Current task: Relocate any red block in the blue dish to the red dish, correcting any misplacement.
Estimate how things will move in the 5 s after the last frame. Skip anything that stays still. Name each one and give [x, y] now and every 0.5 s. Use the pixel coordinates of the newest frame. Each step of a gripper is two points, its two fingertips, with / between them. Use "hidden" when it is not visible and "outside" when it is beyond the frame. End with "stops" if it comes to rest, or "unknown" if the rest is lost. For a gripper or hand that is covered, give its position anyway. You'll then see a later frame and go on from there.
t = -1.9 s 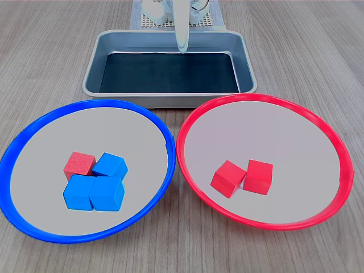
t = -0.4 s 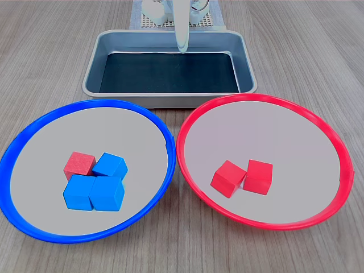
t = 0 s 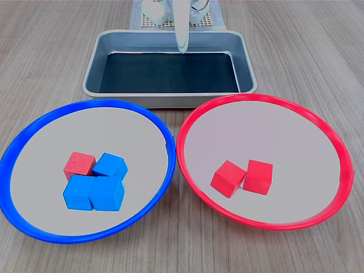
blue block: [80, 193] [80, 193] [80, 193] [80, 193] [80, 193] [80, 193] [80, 193] [80, 194] [81, 197] [83, 201] [83, 201]
white robot gripper: [182, 48]/[183, 53] [182, 48]/[183, 53] outside [84, 31]/[93, 35] [61, 71]/[76, 71] [41, 121]/[64, 113] [54, 161]/[84, 136] [61, 174]/[87, 147] [64, 180]/[87, 153] [67, 186]/[87, 159] [58, 179]/[83, 152]

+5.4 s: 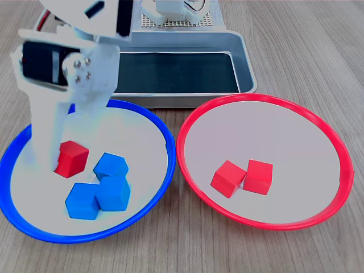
red block: [71, 159] [165, 107] [234, 120] [241, 128] [246, 142] [251, 155] stops
white robot gripper: [49, 170]/[78, 145] [154, 118]/[165, 102] [237, 132]/[226, 114] [246, 140]/[232, 121] [248, 143]/[232, 124] [228, 107]/[217, 100] [191, 51]/[191, 61] [182, 48]/[183, 55] [173, 44]/[175, 49] [173, 49]/[175, 53] [173, 49]/[175, 53]

